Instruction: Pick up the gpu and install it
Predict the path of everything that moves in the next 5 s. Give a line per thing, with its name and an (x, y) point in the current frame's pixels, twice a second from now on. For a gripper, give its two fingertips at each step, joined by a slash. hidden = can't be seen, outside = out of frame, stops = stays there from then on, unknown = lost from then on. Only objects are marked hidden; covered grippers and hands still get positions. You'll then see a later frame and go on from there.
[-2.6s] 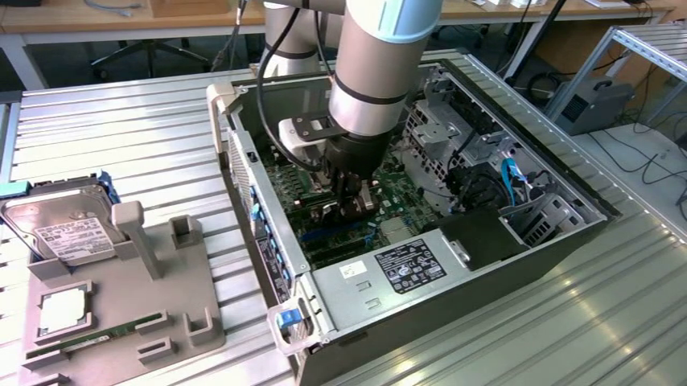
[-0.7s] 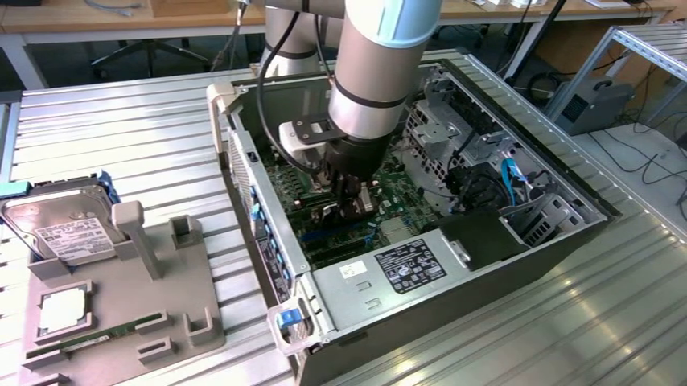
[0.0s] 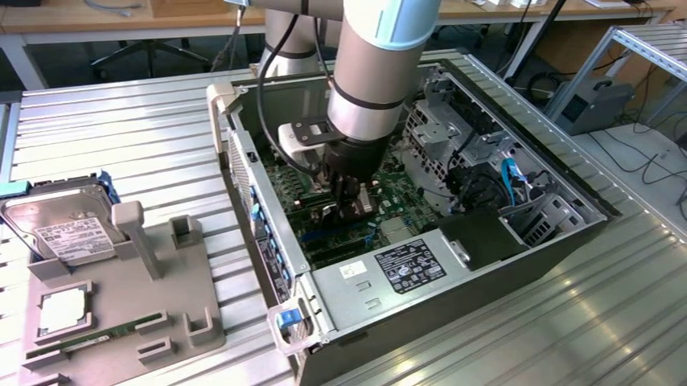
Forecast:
gripper: (334, 209)/(338, 219) (334, 210)/(338, 219) (334, 210)/(338, 219) (333, 208)/(338, 221) (332, 205)/(340, 222) (333, 200)/(341, 217) (335, 194)/(343, 211) stops

